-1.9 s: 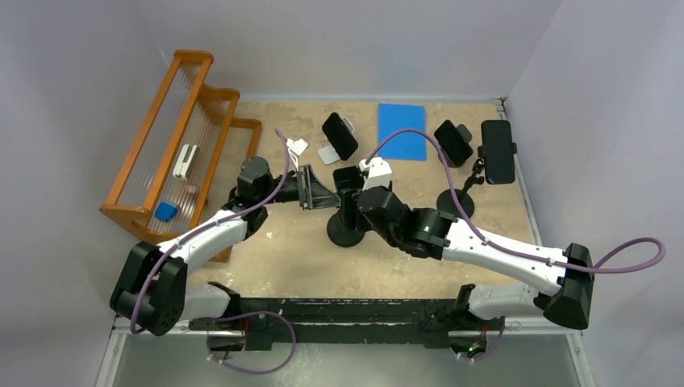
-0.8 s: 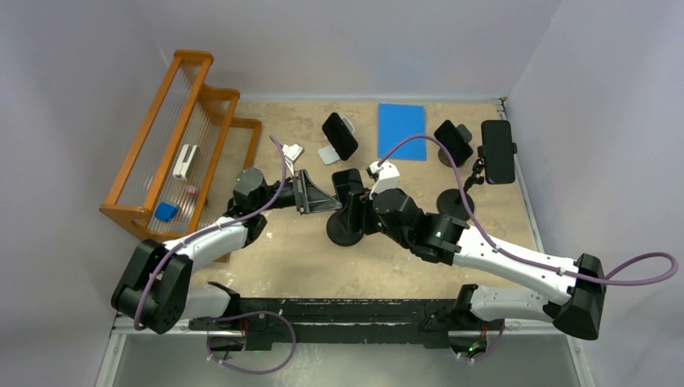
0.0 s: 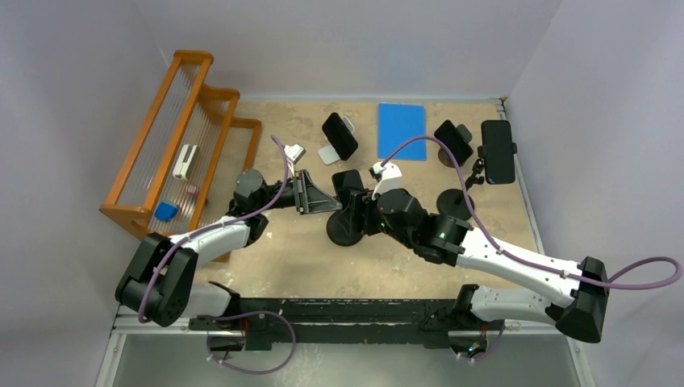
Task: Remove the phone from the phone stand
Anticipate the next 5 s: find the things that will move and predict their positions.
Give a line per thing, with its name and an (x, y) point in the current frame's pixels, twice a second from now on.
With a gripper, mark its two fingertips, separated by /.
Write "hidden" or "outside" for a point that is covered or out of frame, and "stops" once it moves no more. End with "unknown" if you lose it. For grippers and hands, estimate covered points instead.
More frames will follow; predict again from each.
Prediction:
black phone: (351, 193) (357, 194) (357, 196) (357, 196) (354, 195) (351, 194) (349, 189) (343, 167) (328, 163) (321, 163) (321, 164)
robot's left gripper: (341, 205)/(341, 205) (337, 205)/(337, 205) (340, 204)/(340, 204) (343, 203)/(343, 203) (345, 204)/(345, 204) (344, 205)/(345, 205) (334, 201)/(339, 203) (304, 181)/(315, 186) (306, 164)/(316, 172) (317, 167)/(321, 171) (321, 170)/(322, 171)
robot's right gripper: (342, 215)/(365, 209) (348, 215)/(371, 209) (347, 216)/(370, 210) (347, 216)/(370, 210) (345, 215)/(367, 209) (344, 217)/(366, 210) (340, 215)/(360, 205) (335, 188)/(358, 176) (313, 186)/(337, 172) stops

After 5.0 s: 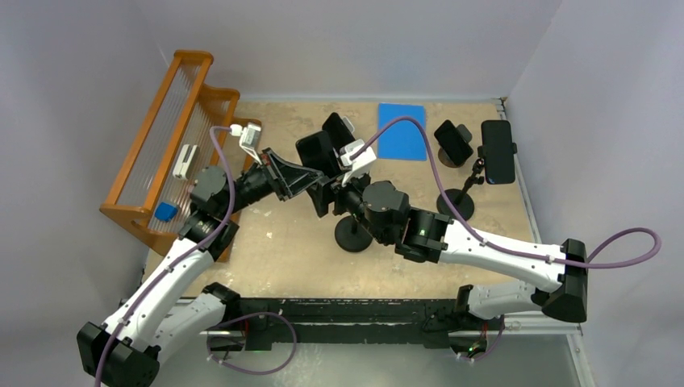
black phone: (321, 164) (311, 170) (305, 194) (309, 228) (313, 247) (315, 256) stops
robot's left gripper: (321, 171)/(322, 171) (312, 172)/(313, 172) (303, 195)/(305, 195) (310, 230)/(311, 230) (312, 250)/(314, 250) (314, 256)/(315, 256) (313, 257)/(316, 255) (310, 258)/(315, 255) (305, 259)/(312, 256) (303, 259)/(310, 256) (309, 239)/(317, 236)
robot's right gripper: (308, 186)/(334, 172) (303, 194)/(335, 175) (336, 202)/(365, 183) (338, 208)/(366, 189) (337, 211)/(365, 192) (337, 212)/(365, 193) (337, 212)/(365, 193) (338, 212)/(366, 193) stops

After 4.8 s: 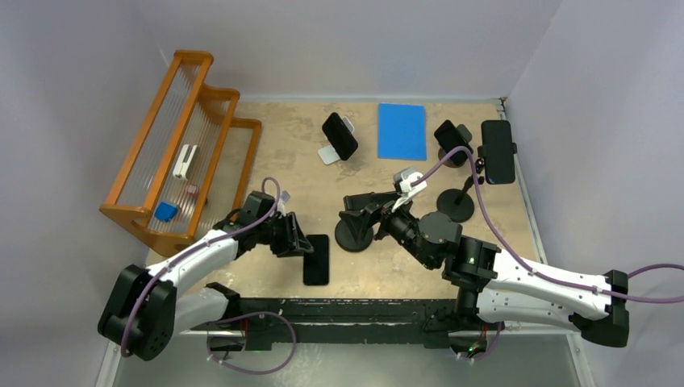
black clamp stand with round base: (355, 222) (355, 222) (355, 222) (355, 222) (355, 222) (355, 222) (355, 222) (355, 222) (357, 214) (356, 194) (314, 170)
robot's left gripper: (304, 252)/(312, 249) (314, 215)/(321, 216) (305, 195)/(313, 200) (303, 196)/(311, 201) (302, 196)/(309, 201) (302, 196)/(309, 201) (302, 196)/(309, 201) (302, 196)/(309, 202) (302, 196)/(309, 202) (300, 195)/(307, 200) (283, 189)/(292, 195)
robot's right gripper: (341, 211)/(370, 195) (345, 205)/(376, 195) (354, 207)/(383, 202) (358, 219)/(386, 210) (349, 227)/(374, 216) (345, 220)/(365, 211) (346, 216)/(363, 209) (346, 210)/(360, 205) (350, 207)/(357, 204) (352, 178)/(360, 175) (304, 157)/(312, 154)

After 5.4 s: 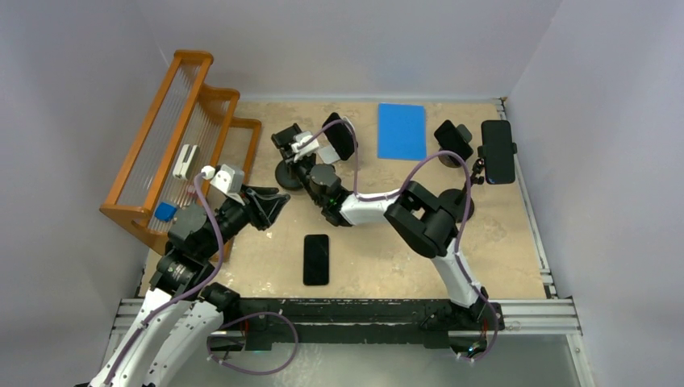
robot's right gripper: (282, 147)/(288, 144) (274, 142)/(280, 139) (272, 149)/(290, 140) (281, 156)/(307, 142) (304, 154)/(334, 142) (320, 114)/(347, 114) (325, 128)/(350, 134) (339, 126)/(362, 134) (338, 131)/(359, 136) (339, 138)/(356, 142) (343, 143)/(351, 145)

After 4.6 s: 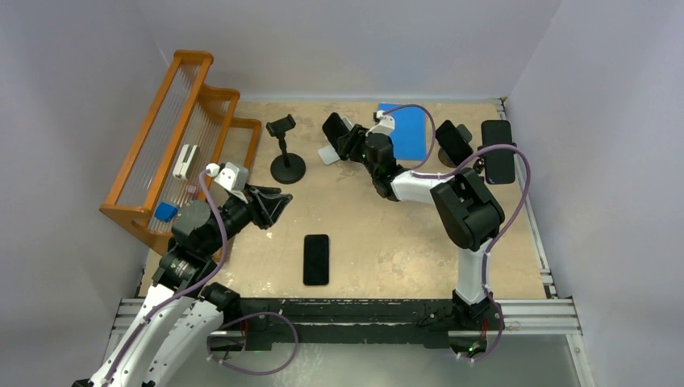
black phone: (340, 136) (340, 136) (341, 137) (342, 134) (345, 133) (345, 184) (344, 221) (348, 231) (355, 233) (356, 236) (357, 239)
robot's right gripper: (340, 139)/(354, 142) (345, 144)/(351, 145) (347, 147)/(349, 147) (348, 136)/(350, 136) (354, 134)/(357, 134) (357, 187)/(359, 187) (360, 229)/(362, 229) (361, 233)/(363, 234) (367, 236)/(368, 238) (367, 241)/(368, 242) (367, 245)/(372, 250)

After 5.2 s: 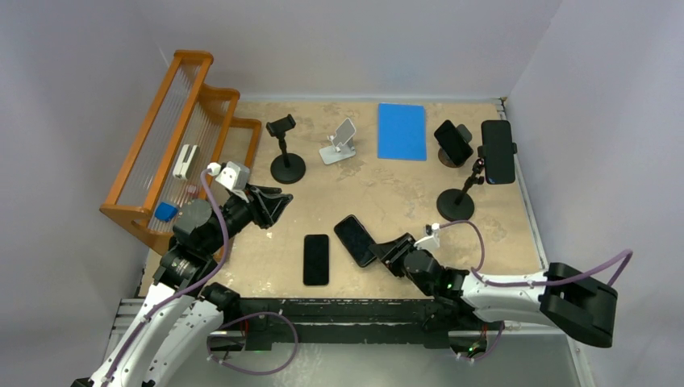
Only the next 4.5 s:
black phone: (357, 241) (359, 242) (359, 242) (359, 242) (359, 242) (352, 247) (349, 248) (346, 248) (346, 248) (346, 256)
robot's right gripper: (371, 247)/(377, 253) (377, 243)/(385, 251) (350, 220)/(374, 223) (346, 222)/(370, 220) (349, 233)/(371, 231) (348, 246)/(364, 244) (343, 233)/(362, 231) (335, 208)/(353, 206) (331, 217)/(347, 213) (324, 231)/(339, 226)

